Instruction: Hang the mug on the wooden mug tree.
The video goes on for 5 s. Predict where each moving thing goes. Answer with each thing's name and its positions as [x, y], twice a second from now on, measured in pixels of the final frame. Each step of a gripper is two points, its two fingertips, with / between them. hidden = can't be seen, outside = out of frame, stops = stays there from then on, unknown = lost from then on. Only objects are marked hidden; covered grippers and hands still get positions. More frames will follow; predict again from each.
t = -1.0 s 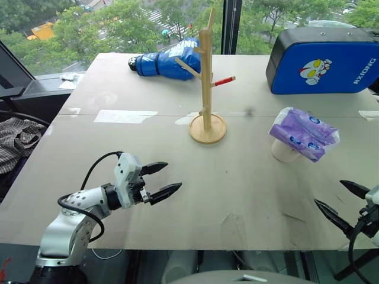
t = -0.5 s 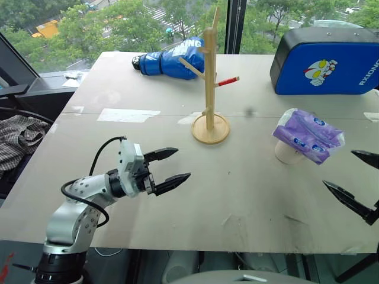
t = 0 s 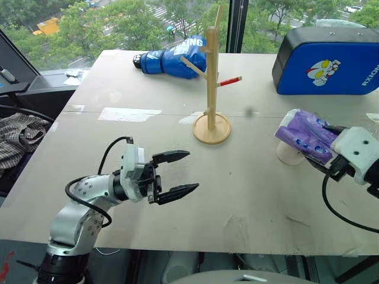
purple tissue pack: [310, 136] [313, 132] [316, 128] [318, 125] [325, 117] [361, 113] [354, 129] [346, 145] [356, 148] [360, 149] hidden
pale pink mug: [299, 144] [297, 143] [297, 143] [297, 143] [298, 143] [299, 143] [296, 142] [294, 141] [298, 140] [291, 133] [262, 122]
wooden mug tree: [211, 89] [210, 88] [210, 88] [210, 88] [210, 88] [211, 88] [208, 88] [205, 88] [206, 88] [204, 87] [204, 85]
left gripper: [190, 153]/[199, 184] [191, 148]/[201, 180] [193, 146]/[203, 177] [195, 145]/[205, 176] [194, 147]/[205, 177] [197, 142]/[207, 174] [199, 139]/[210, 170] [201, 135]/[212, 166] [198, 145]/[208, 176] [189, 148]/[203, 176] [168, 145]/[186, 170]
right gripper: [322, 126]/[302, 153] [324, 128]/[305, 150] [331, 123]/[309, 149] [326, 115]/[305, 140] [329, 121]/[320, 131] [359, 123]/[355, 129] [348, 133]/[335, 141] [338, 142]/[315, 152] [328, 138]/[316, 145] [313, 128]/[308, 134] [276, 108]/[275, 117]

